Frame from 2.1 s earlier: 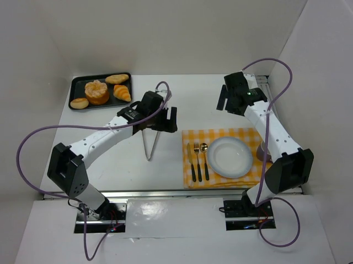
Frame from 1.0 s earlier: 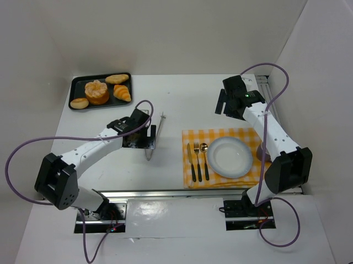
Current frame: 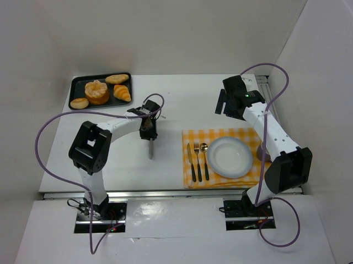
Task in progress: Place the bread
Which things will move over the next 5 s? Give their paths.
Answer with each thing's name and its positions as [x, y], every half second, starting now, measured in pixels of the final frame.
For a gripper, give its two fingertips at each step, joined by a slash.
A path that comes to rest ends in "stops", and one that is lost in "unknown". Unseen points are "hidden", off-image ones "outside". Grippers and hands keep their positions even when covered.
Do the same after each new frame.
metal tongs: [151, 135] [133, 111] [106, 93] [103, 83] [106, 83] [106, 89] [107, 87] [132, 97] [200, 135] [227, 152] [230, 152]
large round sugared bread: [97, 92] [97, 92] hidden [97, 92] [97, 92] [97, 92] [98, 85] [128, 86] [208, 124] [233, 142] [234, 145]
robot's left gripper: [149, 139]/[153, 139] [137, 110]/[138, 110] [103, 100]/[111, 98] [99, 90]/[108, 89] [102, 92]/[110, 90] [104, 95]/[111, 94] [101, 89]/[103, 89] [144, 97]/[145, 97] [206, 138]/[207, 139] [223, 156]/[224, 157] [223, 155]/[232, 162]
robot's right gripper: [222, 113]/[241, 118] [222, 113]/[241, 118] [222, 112]/[242, 116] [221, 109]/[241, 113] [221, 106]/[241, 109] [222, 106]/[241, 109] [223, 104]/[243, 108] [229, 84]/[250, 90] [265, 67]/[288, 80] [260, 69]/[284, 81] [257, 72]/[281, 83]

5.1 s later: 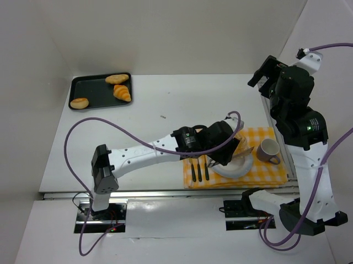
metal tongs: [231, 152] [200, 130] [118, 103] [78, 96] [75, 96] [80, 95] [114, 103] [174, 147] [184, 166] [187, 162] [191, 158]
small round bun: [79, 103] [79, 103] [79, 103] [79, 103] [79, 103] [85, 96] [124, 95] [201, 147] [214, 173] [218, 170] [220, 166]
robot's left gripper: [222, 153]/[231, 160] [202, 132]/[211, 136] [105, 106]/[114, 102] [79, 108]/[87, 101] [77, 110]/[86, 103] [79, 107]/[82, 104] [120, 94]/[125, 93] [171, 150]/[174, 153] [178, 164]/[181, 167] [182, 159]/[185, 162] [184, 156]/[187, 158]
robot's right gripper: [257, 72]/[281, 83] [256, 73]/[279, 84] [244, 78]/[267, 87] [238, 80]/[260, 88] [233, 80]/[255, 88] [231, 81]/[253, 88] [232, 80]/[254, 87] [234, 77]/[256, 85] stops

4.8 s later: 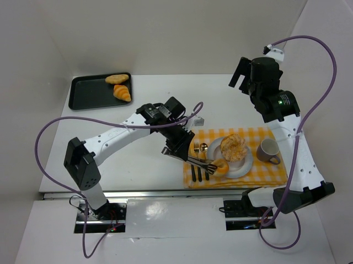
metal tongs: [190, 160] [191, 157] [191, 153] [185, 147] [179, 164] [178, 170] [178, 170] [177, 168] [173, 158] [157, 134] [147, 135]
robot's left gripper: [185, 157]/[187, 160] [185, 154]/[188, 157] [182, 149]/[189, 155] [174, 139]/[182, 144] [172, 136]/[180, 141] [153, 130]/[163, 133] [164, 160]/[173, 165] [168, 163]/[171, 165] [170, 158]/[170, 158] [149, 133]/[149, 133] [139, 125]/[154, 124]
robot's right gripper: [236, 77]/[258, 85] [236, 77]/[258, 85] [236, 77]/[258, 85] [236, 77]/[258, 85] [237, 77]/[259, 85] [237, 77]/[259, 85] [236, 78]/[258, 86] [236, 78]/[258, 86] [236, 78]/[258, 86] [236, 79]/[258, 87] [228, 87]/[249, 93]

